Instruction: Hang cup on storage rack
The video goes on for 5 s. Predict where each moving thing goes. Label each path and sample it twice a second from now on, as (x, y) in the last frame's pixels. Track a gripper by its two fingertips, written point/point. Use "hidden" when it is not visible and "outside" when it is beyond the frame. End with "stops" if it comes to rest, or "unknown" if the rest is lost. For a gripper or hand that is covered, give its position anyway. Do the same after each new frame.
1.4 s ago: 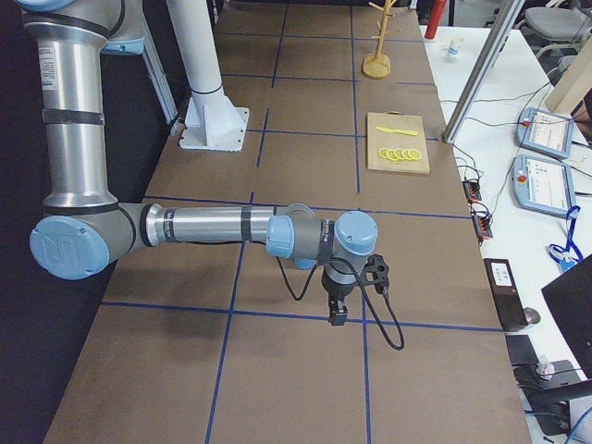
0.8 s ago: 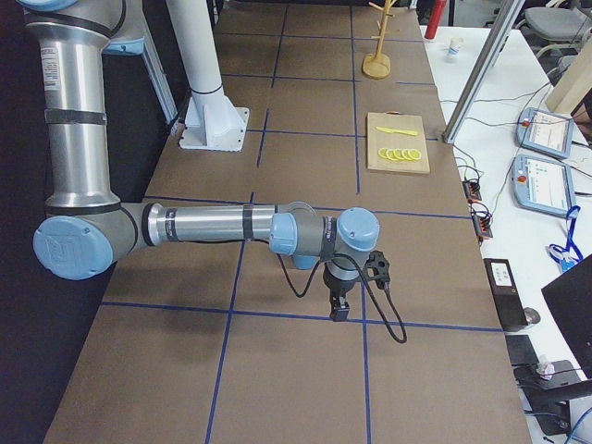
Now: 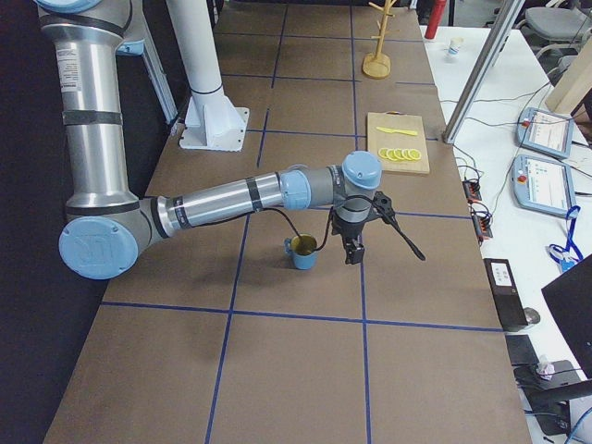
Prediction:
blue cup with yellow interior: (302, 252) (302, 252) (302, 252) (302, 252) (302, 251) (301, 250) (311, 225) (327, 188) (338, 156) (328, 140) (320, 129)
robot's right gripper: (336, 236)/(349, 262) (330, 227)/(342, 251) (319, 235)/(330, 258) (310, 241)/(320, 264) (302, 248)/(311, 271) (303, 255)/(308, 266) (309, 243)/(310, 245) (330, 200)/(330, 201) (336, 161)/(336, 162) (324, 141)/(324, 142) (314, 128)/(314, 129)

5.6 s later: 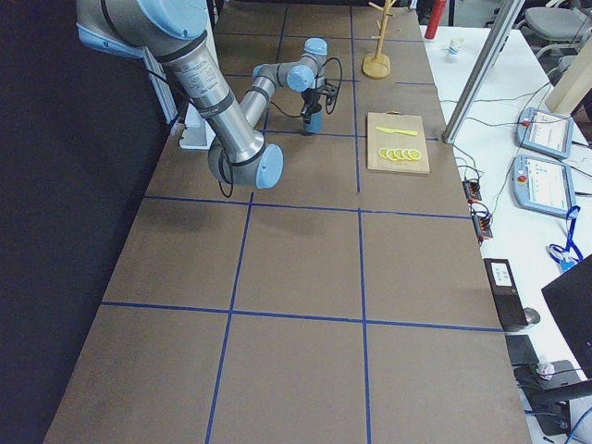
robot's left gripper: outside outside outside outside outside outside outside/(350, 0) (360, 19)/(347, 24) (357, 38)/(341, 42) (345, 68)/(329, 74) (329, 92)/(312, 97)
robot's right gripper: (308, 123)/(308, 124) (311, 122)/(308, 126) (322, 103)/(316, 116) (350, 122)/(350, 138) (373, 174)/(380, 196) (361, 229)/(370, 256) (326, 278)/(332, 309) (326, 279)/(330, 310) (327, 275)/(332, 307) stops

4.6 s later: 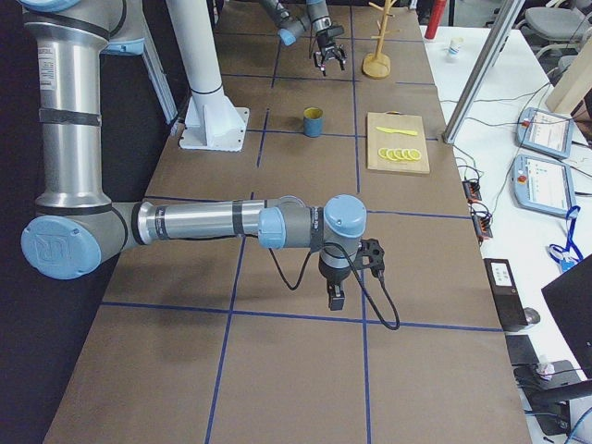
blue cup with yellow interior: (313, 122) (313, 122) (313, 122) (313, 122) (313, 122) (314, 123) (322, 115) (342, 96) (361, 77) (376, 59) (390, 41)
robot's left gripper: (342, 75)/(326, 80) (326, 96)/(309, 101) (319, 109)/(302, 114) (319, 115)/(302, 119) (315, 118)/(305, 121) (311, 120)/(307, 121) (317, 112)/(314, 113) (338, 93)/(336, 92) (360, 70)/(360, 68) (373, 52)/(376, 48) (388, 31)/(392, 27)

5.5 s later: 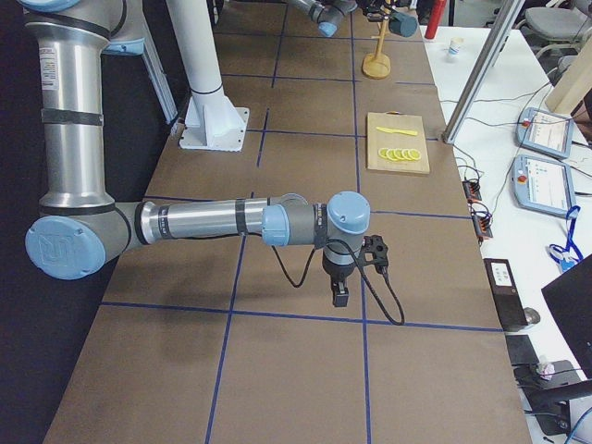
blue cup with yellow interior: (402, 25) (402, 18) (399, 17) (395, 17) (391, 17) (389, 20) stops
robot's left gripper: (397, 18)/(400, 13) (395, 16)/(398, 12) (390, 14)/(392, 10) (388, 14)/(390, 10) (384, 16)/(387, 12) (382, 18)/(385, 14) (379, 22)/(387, 10) (374, 18)/(385, 0) (361, 8)/outside (351, 10)/outside outside
robot's right gripper: (332, 270)/(337, 301) (334, 268)/(339, 299) (334, 267)/(340, 298) (334, 267)/(340, 297) (335, 266)/(341, 297) (336, 266)/(342, 296) (336, 266)/(342, 297) (338, 265)/(344, 295) (331, 272)/(336, 303) (315, 286)/(317, 318) (313, 288)/(314, 321)

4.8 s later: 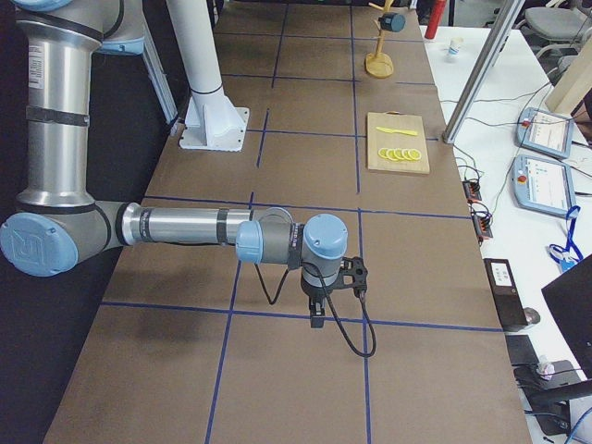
robot's left gripper: (349, 6)/outside outside outside outside outside outside stops

